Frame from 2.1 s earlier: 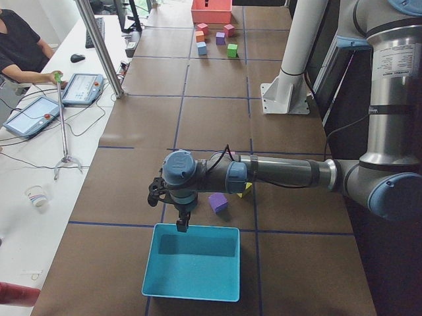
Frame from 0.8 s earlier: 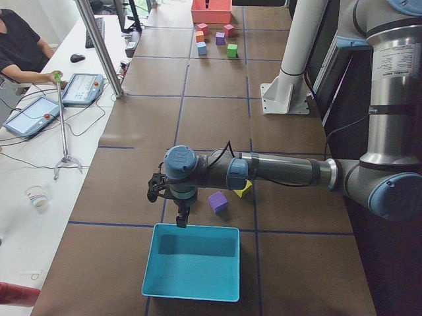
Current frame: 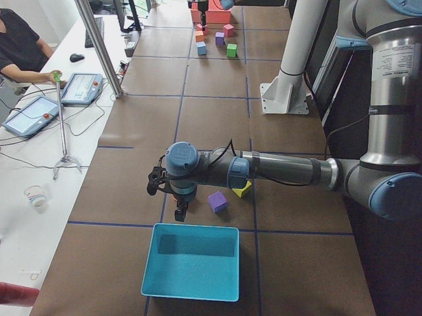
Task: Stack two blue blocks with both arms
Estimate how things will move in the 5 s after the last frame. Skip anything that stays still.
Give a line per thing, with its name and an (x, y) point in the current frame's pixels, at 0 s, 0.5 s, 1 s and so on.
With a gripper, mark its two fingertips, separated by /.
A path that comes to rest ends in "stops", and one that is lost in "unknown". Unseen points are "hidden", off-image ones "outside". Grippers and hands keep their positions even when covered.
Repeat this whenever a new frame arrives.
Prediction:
light blue block: (202, 49) (202, 49) (202, 49) (202, 51) (202, 63) (202, 76) (203, 87) (203, 91) stops
left gripper: (179, 221)/(182, 213) (179, 219)/(182, 211) (178, 216)/(182, 208) (178, 214)/(182, 206) (180, 213)/(183, 205) (182, 212)/(185, 204) (183, 211)/(186, 203) (183, 209)/(186, 201) (183, 207)/(186, 199) (183, 202)/(186, 194) (181, 184)/(185, 177)
right gripper: (204, 31)/(204, 28) (200, 44)/(200, 41) (201, 50)/(201, 46) (202, 56)/(202, 51) (201, 68)/(201, 64) (200, 81)/(201, 76) (200, 93)/(201, 88) (201, 97)/(201, 92) (202, 99)/(202, 93) (202, 93)/(203, 88) (200, 69)/(201, 64)

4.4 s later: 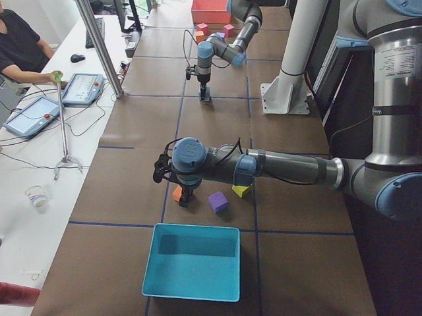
light blue block: hidden hidden hidden (183, 159) (183, 159) (183, 159) (183, 159) (183, 159) (183, 156) (185, 128) (196, 100)
left gripper: (183, 207)/(186, 199) (182, 189)/(185, 182) (180, 172)/(184, 165) (178, 162)/(183, 155) (176, 160)/(181, 154) (174, 157)/(178, 152) (175, 162)/(180, 156) (176, 164)/(182, 157) (177, 162)/(183, 155) (180, 133)/(184, 127) (192, 105)/(195, 100)
right gripper: (202, 100)/(203, 94) (201, 76)/(201, 71) (199, 52)/(199, 47) (199, 38)/(200, 34) (202, 37)/(202, 33) (204, 35)/(204, 32) (204, 35)/(204, 32) (204, 35)/(204, 32) (204, 35)/(204, 32) (204, 33)/(204, 30) (204, 28)/(204, 25)

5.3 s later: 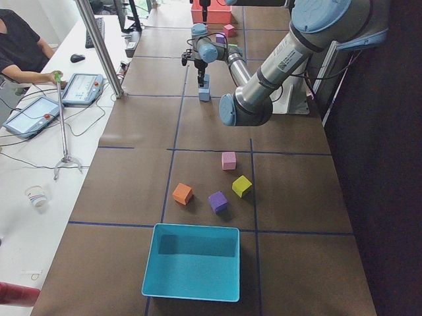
left gripper: (201, 86)/(202, 81) (201, 88)/(201, 83) (200, 89)/(201, 84) (201, 90)/(201, 85) (201, 89)/(202, 84) (198, 84)/(199, 79) (196, 79)/(197, 73) (184, 105)/(187, 99) (180, 143)/(183, 136) (179, 184)/(183, 177) (178, 224)/(183, 217)
right gripper: (204, 25)/(204, 22) (204, 25)/(204, 22) (204, 26)/(204, 22) (204, 26)/(204, 23) (204, 26)/(204, 23) (204, 24)/(204, 21) (204, 23)/(204, 19) (202, 18)/(202, 14) (201, 14)/(201, 11) (202, 11)/(202, 8) (202, 8)/(202, 6)

